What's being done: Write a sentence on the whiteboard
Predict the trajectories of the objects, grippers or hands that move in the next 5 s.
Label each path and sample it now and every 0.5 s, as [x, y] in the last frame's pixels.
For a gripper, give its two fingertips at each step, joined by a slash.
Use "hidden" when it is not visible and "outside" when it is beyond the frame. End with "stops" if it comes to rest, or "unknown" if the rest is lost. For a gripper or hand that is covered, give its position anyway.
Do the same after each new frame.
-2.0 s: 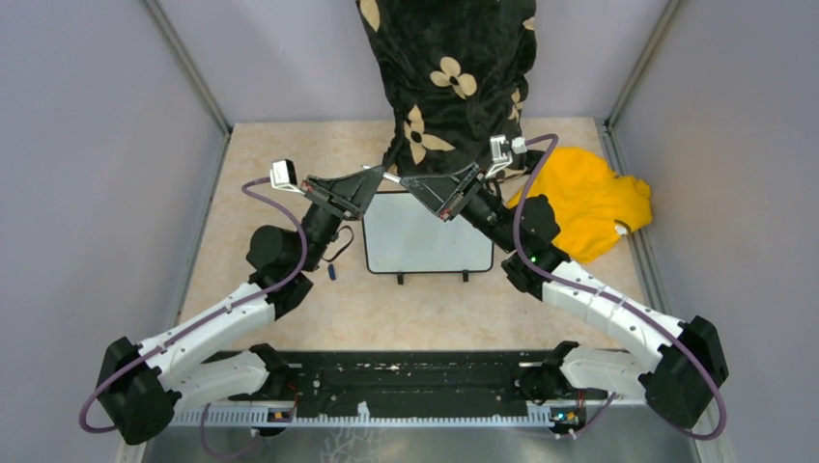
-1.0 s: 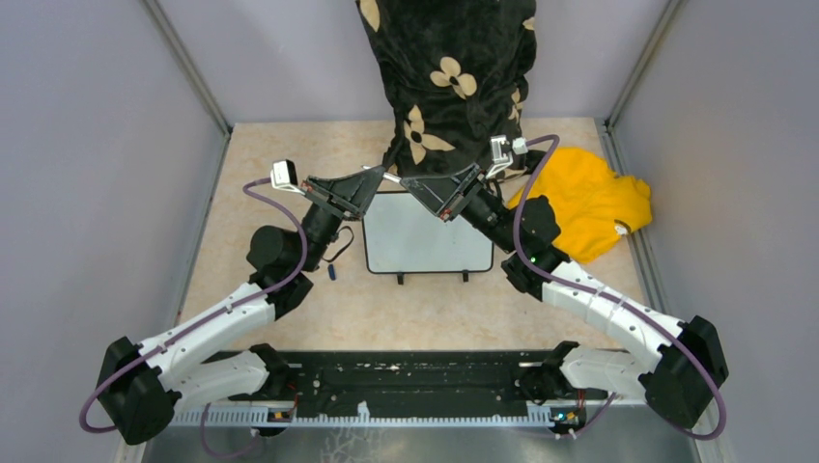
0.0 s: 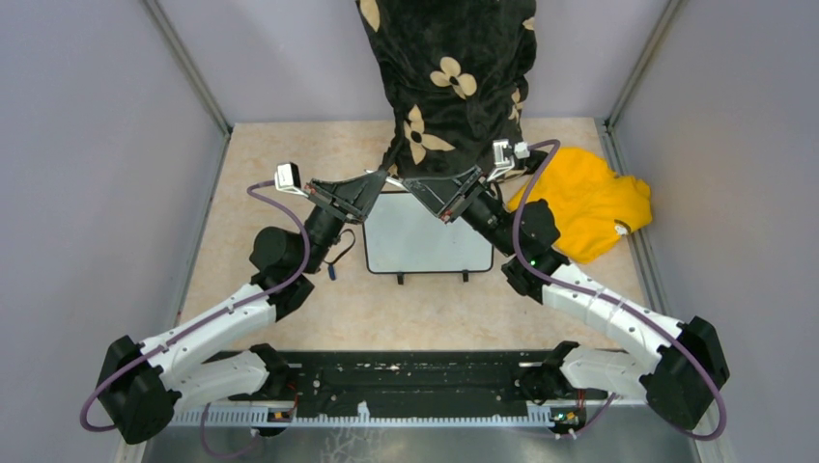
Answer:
white marker pen: [398, 183] [398, 183] [394, 180] [394, 180] [395, 182] [401, 185] [440, 199] [432, 222] [423, 229] stops
robot's left gripper: [386, 171]/[386, 171] [385, 170]/[385, 170] [380, 168]/[380, 168] [382, 168]/[382, 168] [383, 169]/[383, 169] [387, 178]/[383, 172] [344, 189]/[371, 188] [334, 190]/[373, 201] [317, 180]/[358, 186] [316, 186]/[351, 189] [333, 200]/[364, 202]
robot's right gripper: [404, 178]/[406, 178] [403, 180]/[405, 179] [403, 181]/[404, 180] [403, 180]/[405, 179] [404, 179]/[405, 178] [406, 181]/[407, 180] [450, 194]/[453, 193] [435, 215]/[439, 214] [413, 227]/[418, 225] [415, 230]/[420, 228] [430, 226]/[434, 225]

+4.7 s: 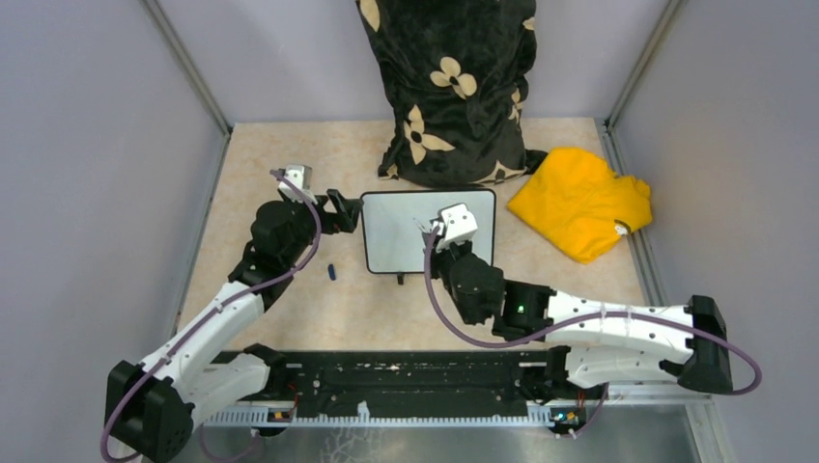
white marker pen: [427, 233] [426, 236] [427, 241] [422, 243] [416, 246] [417, 248] [418, 249] [417, 250] [414, 252] [413, 252] [407, 248]
robot's left gripper: [327, 196]/[360, 199] [340, 206]/[368, 205] [338, 218]/[357, 212] [354, 223]/[370, 221] [363, 225]/[374, 227] [361, 228]/[370, 233] [369, 241]/[373, 246] [371, 244]/[374, 247] [366, 235]/[371, 242] [367, 240]/[371, 246] [369, 242]/[372, 247]
robot's right gripper: [426, 231]/[430, 229] [423, 228]/[427, 226] [427, 239]/[431, 237] [419, 243]/[423, 241] [413, 244]/[417, 242] [416, 245]/[420, 243] [418, 246]/[421, 244] [413, 250]/[416, 248] [412, 250]/[415, 248] [413, 248]/[416, 246] [404, 245]/[408, 243]

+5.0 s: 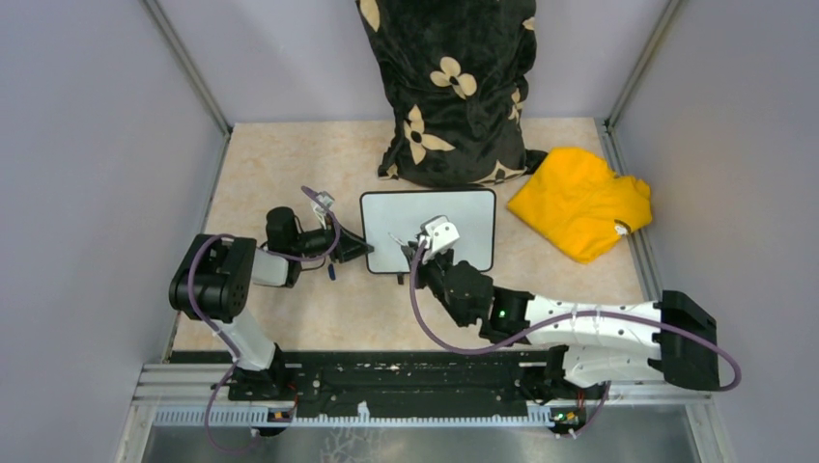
white marker pen: [407, 248] [399, 236] [398, 230] [396, 230] [395, 230] [394, 230] [392, 230] [392, 230] [394, 231] stops
robot's right gripper: [404, 244]/[408, 242] [396, 229]/[401, 227] [393, 225]/[397, 223] [393, 221]/[397, 220] [393, 226]/[396, 224] [393, 226]/[397, 225] [389, 230]/[393, 229] [390, 231]/[394, 230] [394, 230]/[398, 229] stops

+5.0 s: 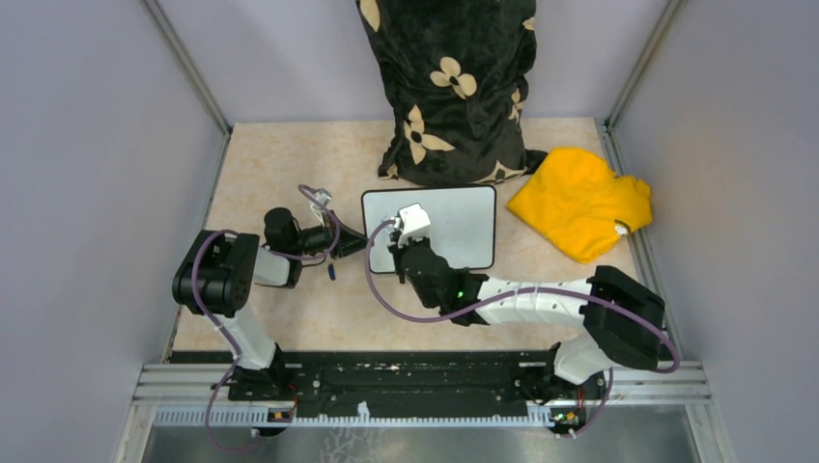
white marker pen: [397, 237] [402, 237] [408, 230] [406, 231] [406, 231] [406, 233] [406, 233] [406, 233] [409, 229] stops
robot's right gripper: [394, 237]/[397, 235] [395, 233]/[399, 232] [404, 227]/[408, 226] [403, 228]/[407, 227] [403, 229]/[407, 228] [403, 233]/[407, 231] [402, 235]/[406, 233] [403, 233]/[407, 232] [405, 229]/[409, 228] [409, 224]/[413, 223] [413, 230]/[417, 229]

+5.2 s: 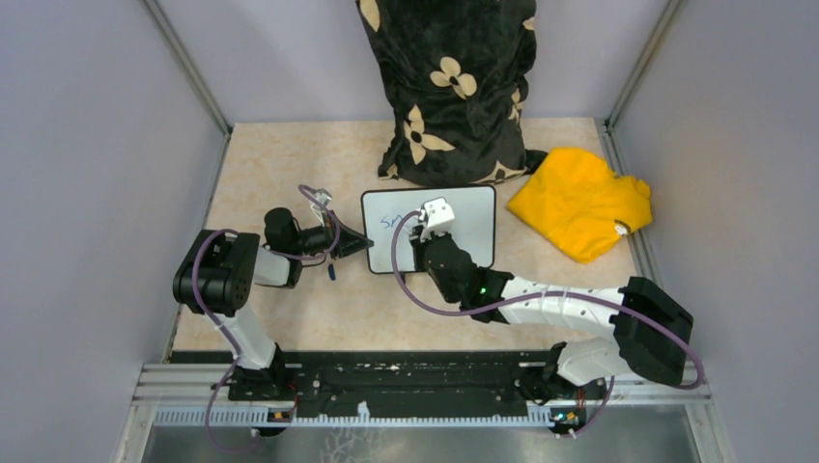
white marker pen: [416, 233] [416, 233] [416, 230] [421, 228] [425, 226] [429, 228] [434, 230] stops
robot's right gripper: [413, 234]/[416, 233] [413, 234]/[417, 233] [413, 231]/[417, 230] [417, 224]/[421, 222] [421, 221]/[425, 220] [423, 228]/[428, 226] [426, 231]/[430, 230] stops

